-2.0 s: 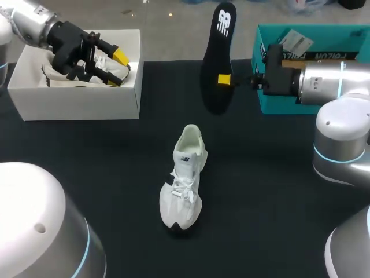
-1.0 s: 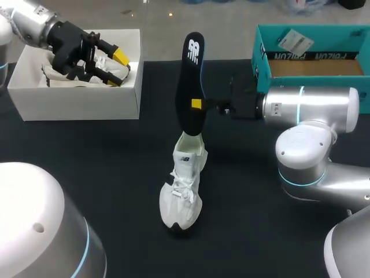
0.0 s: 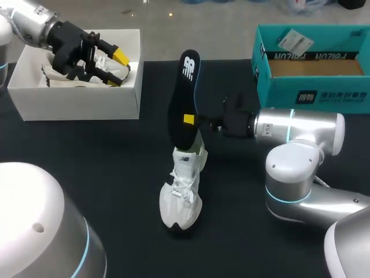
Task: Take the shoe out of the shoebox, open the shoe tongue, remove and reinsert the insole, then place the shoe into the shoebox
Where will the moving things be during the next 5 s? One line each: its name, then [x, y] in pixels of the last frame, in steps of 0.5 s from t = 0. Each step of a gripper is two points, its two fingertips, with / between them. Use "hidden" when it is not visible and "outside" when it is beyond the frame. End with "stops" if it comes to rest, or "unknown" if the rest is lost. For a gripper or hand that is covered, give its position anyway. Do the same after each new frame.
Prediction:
black insole: [184, 104] [185, 95] [180, 105] [179, 107] [179, 108] [178, 107] [176, 105] [182, 99] [190, 98] [194, 102] [193, 109]
robot's right gripper: [184, 119]/[185, 119] [184, 111]/[185, 111] [178, 120]/[178, 120] [182, 106]/[183, 106] [178, 123]/[179, 122] [181, 115]/[181, 115] [174, 123]/[175, 123] [182, 109]/[183, 109] [188, 115]/[189, 115] [197, 121]/[198, 121] [191, 125]/[191, 125]

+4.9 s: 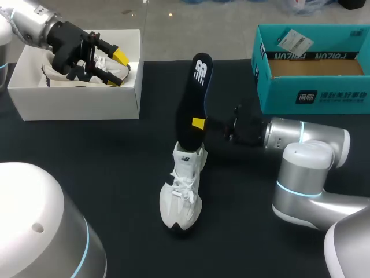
black insole: [194, 106] [190, 119] [187, 126] [187, 126] [188, 126] [188, 128] [186, 137] [186, 141] [185, 145] [185, 150] [186, 156]
robot's right gripper: [192, 122]/[193, 122] [189, 134]/[190, 133] [188, 143]/[188, 143] [185, 138]/[188, 134] [186, 130]/[189, 126] [189, 134]/[189, 133] [186, 141]/[187, 140] [184, 128]/[185, 126] [182, 133]/[182, 133] [181, 145]/[181, 144] [179, 143]/[180, 139]

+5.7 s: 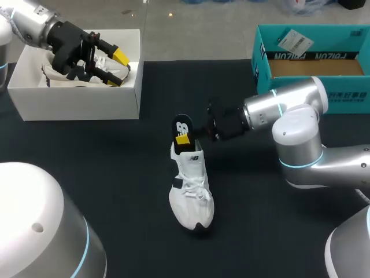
black insole: [187, 165] [188, 172] [189, 175] [189, 178] [190, 180] [190, 181] stops
robot's right gripper: [177, 141]/[177, 141] [174, 142]/[175, 139] [179, 138]/[180, 137] [177, 150]/[177, 149] [179, 143]/[183, 137] [184, 142]/[185, 142] [177, 147]/[177, 147] [173, 140]/[177, 132] [174, 133]/[183, 126] [179, 131]/[180, 130] [180, 136]/[180, 136]

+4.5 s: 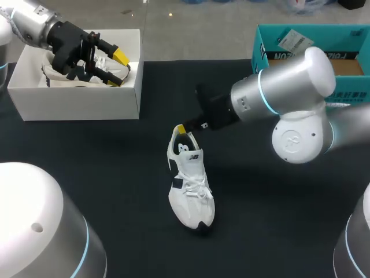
robot's right gripper: [179, 131]/[180, 130] [180, 136]/[180, 136] [181, 144]/[181, 144] [178, 153]/[178, 153] [179, 147]/[179, 147] [179, 153]/[179, 153] [179, 152]/[179, 152] [182, 152]/[182, 152] [177, 150]/[177, 150] [182, 157]/[182, 157] [181, 153]/[181, 153]

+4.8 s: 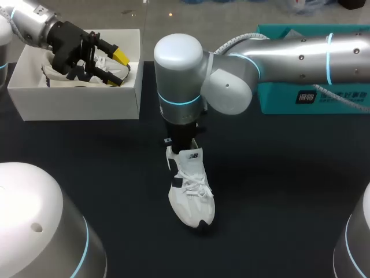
robot's right gripper: [182, 157]/[182, 157] [179, 147]/[179, 147] [180, 147]/[180, 147] [182, 145]/[182, 145] [180, 149]/[180, 149] [184, 156]/[184, 156] [179, 161]/[193, 158] [171, 165]/[201, 159] [172, 168]/[203, 162] [178, 169]/[204, 165] [193, 166]/[196, 166]

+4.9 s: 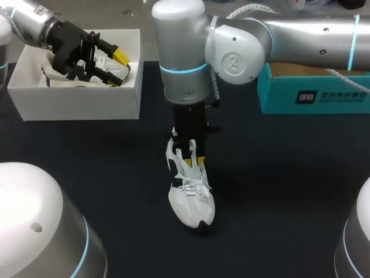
robot's right gripper: [190, 167]/[198, 166] [193, 166]/[193, 166] [188, 163]/[188, 163] [190, 167]/[190, 167] [184, 152]/[184, 152] [179, 149]/[179, 149] [186, 129]/[186, 128] [190, 136]/[184, 119] [185, 143]/[178, 117] [186, 141]/[182, 115] [181, 145]/[178, 124]

